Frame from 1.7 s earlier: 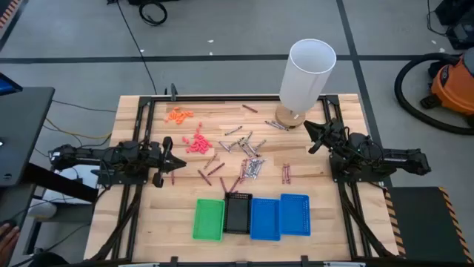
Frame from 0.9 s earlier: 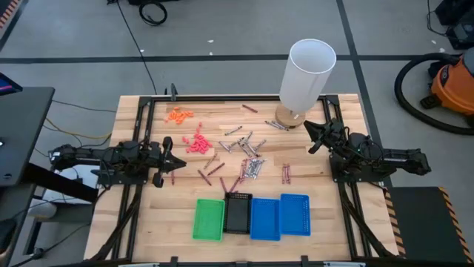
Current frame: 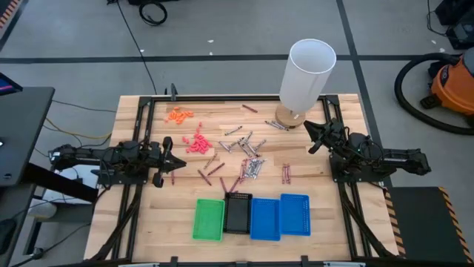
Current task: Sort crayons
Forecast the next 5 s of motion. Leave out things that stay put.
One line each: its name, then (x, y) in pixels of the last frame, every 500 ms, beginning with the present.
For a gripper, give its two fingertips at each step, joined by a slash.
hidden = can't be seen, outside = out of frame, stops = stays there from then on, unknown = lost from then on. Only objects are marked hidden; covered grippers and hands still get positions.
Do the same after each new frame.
robot's left gripper: (186, 164)/(186, 166) (186, 164)/(186, 166) (185, 157)/(185, 159) (184, 156)/(184, 158) (185, 148)/(185, 150) (182, 136)/(183, 137) (190, 138)/(190, 140) (194, 138)/(196, 142) (197, 139)/(199, 145) stops
robot's right gripper: (304, 122)/(305, 121) (304, 122)/(305, 121) (304, 122)/(305, 121) (304, 122)/(305, 121) (308, 118)/(309, 117) (300, 122)/(301, 121) (287, 128)/(288, 127) (275, 134)/(276, 132) (263, 142)/(265, 137) (257, 144)/(258, 139) (257, 145)/(258, 138)

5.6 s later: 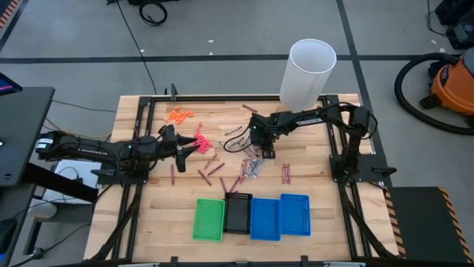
gray crayon: (260, 145) (260, 145) hidden hidden hidden hidden (265, 207) stops
robot's right gripper: (261, 149)/(261, 143) (269, 147)/(269, 145) (271, 146)/(271, 145) (264, 170)/(264, 169) (268, 205)/(268, 204) (270, 211)/(270, 207) (268, 211)/(268, 206) (261, 196)/(260, 190) (258, 178)/(257, 173) (260, 166)/(260, 162) (253, 151)/(254, 147)

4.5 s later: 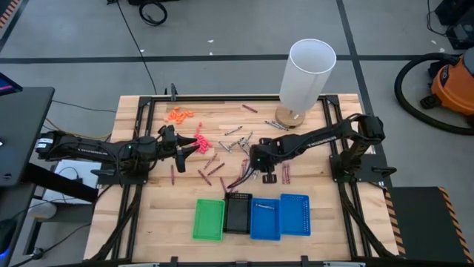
gray crayon: (253, 150) hidden hidden hidden (252, 149) hidden hidden hidden hidden (265, 212) (265, 209)
robot's right gripper: (260, 166)/(260, 162) (253, 151)/(254, 147) (250, 149)/(251, 146) (250, 151)/(252, 147) (252, 148)/(252, 147) (254, 143)/(254, 142) (251, 168)/(251, 167) (253, 190)/(253, 189) (263, 207)/(263, 206) (265, 213)/(265, 212) (265, 212)/(265, 208)

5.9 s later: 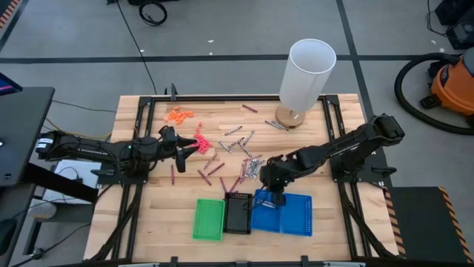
gray crayon: (256, 162) (256, 162) hidden hidden hidden hidden hidden (241, 188) (236, 197) (234, 204) (236, 204)
robot's right gripper: (266, 190)/(266, 186) (272, 173)/(273, 169) (260, 167)/(261, 161) (257, 167)/(257, 161) (256, 165)/(256, 162) (256, 162)/(256, 160) (244, 179)/(244, 178) (237, 192)/(237, 190) (231, 205)/(231, 203) (229, 207)/(229, 205) (234, 205)/(234, 204)

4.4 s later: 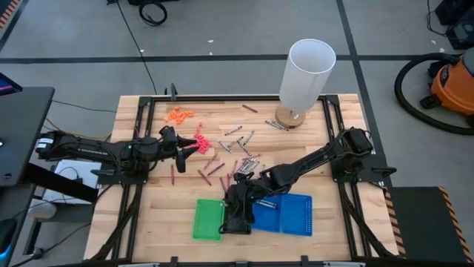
robot's right gripper: (229, 207)/(229, 206) (234, 206)/(234, 204) (237, 203)/(237, 201) (238, 205)/(237, 201) (238, 201)/(238, 196) (242, 178)/(243, 173) (257, 166)/(258, 161) (265, 155)/(267, 150) (270, 147)/(272, 143) (267, 143)/(269, 139) (261, 150)/(263, 146)

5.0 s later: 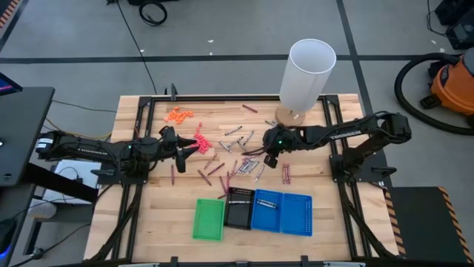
robot's right gripper: (261, 150)/(263, 146) (259, 161)/(260, 157) (249, 167)/(249, 163) (247, 166)/(247, 162) (250, 162)/(250, 158) (256, 156)/(256, 152) (258, 158)/(258, 153) (259, 156)/(259, 155) (259, 155)/(259, 154) (250, 161)/(250, 160) (240, 177)/(240, 175)

